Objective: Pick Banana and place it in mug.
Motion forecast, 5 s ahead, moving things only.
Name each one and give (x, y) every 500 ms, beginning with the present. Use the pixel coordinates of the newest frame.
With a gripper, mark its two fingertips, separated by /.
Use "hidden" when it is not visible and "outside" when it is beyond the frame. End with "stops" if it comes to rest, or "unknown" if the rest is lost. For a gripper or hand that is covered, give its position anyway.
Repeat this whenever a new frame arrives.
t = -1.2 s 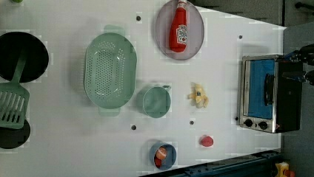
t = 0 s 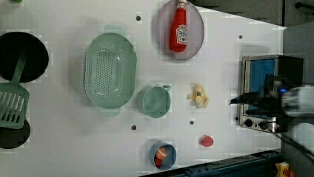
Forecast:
peeled yellow toy banana: (199, 96) (199, 96) (199, 96) (200, 95) (205, 99) (235, 97) (240, 96) (210, 102) (181, 109) (169, 105) (156, 102)
black robot gripper: (230, 103)/(232, 100) (217, 98)/(219, 96) (204, 93)/(206, 92) (197, 94)/(199, 92) (200, 100)/(202, 98) (228, 99)/(230, 97) (232, 97)/(234, 96) (203, 103)/(205, 103) (174, 109)/(177, 110) (168, 101)/(177, 108) (162, 94)/(177, 107)

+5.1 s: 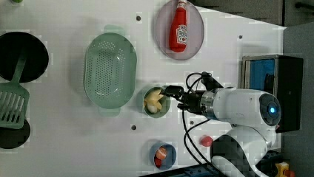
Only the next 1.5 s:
black robot gripper: (160, 92)/(178, 106) (195, 85)/(212, 103) (240, 79)/(254, 101) outside

